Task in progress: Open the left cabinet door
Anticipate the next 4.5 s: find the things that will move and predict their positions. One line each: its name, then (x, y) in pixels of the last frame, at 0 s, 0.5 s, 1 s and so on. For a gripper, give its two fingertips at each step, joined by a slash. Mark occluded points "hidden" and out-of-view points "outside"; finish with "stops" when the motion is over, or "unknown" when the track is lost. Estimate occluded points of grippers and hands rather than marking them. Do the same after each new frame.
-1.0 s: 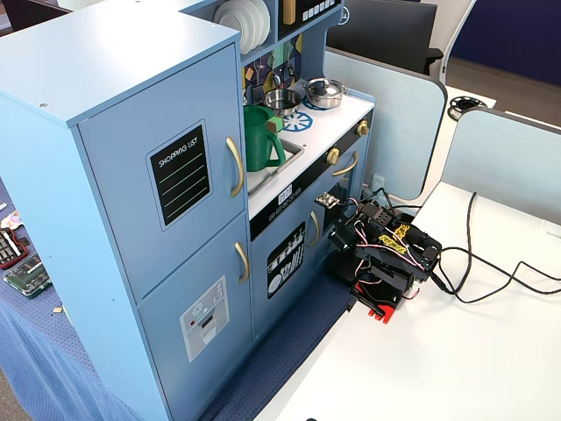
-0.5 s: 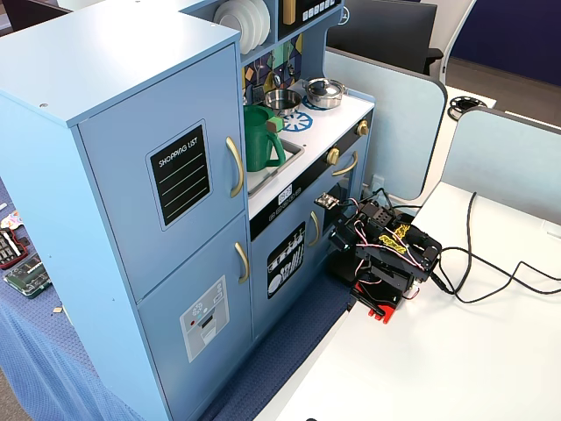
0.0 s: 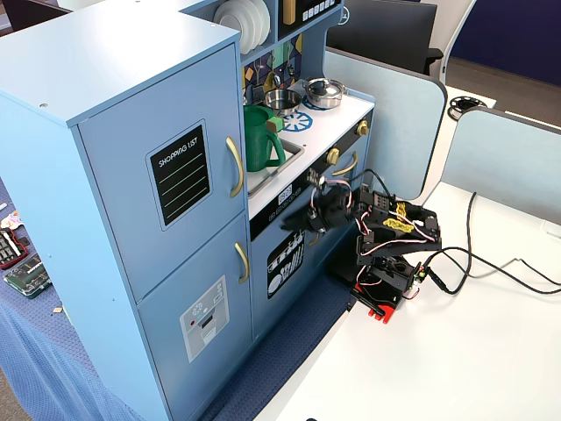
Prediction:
blue cabinet door with shopping list: (178, 172) (178, 172) (180, 173) (190, 181) (193, 183) (194, 183) (194, 183) (203, 197) stops
black robot gripper: (282, 221)/(280, 227) (249, 175)/(247, 194) (237, 174)/(238, 196) (238, 191)/(243, 217) (259, 180)/(263, 204) (276, 165)/(278, 186) (261, 163)/(260, 182) (268, 181)/(270, 204) (266, 179)/(267, 199) (298, 229)/(301, 236)

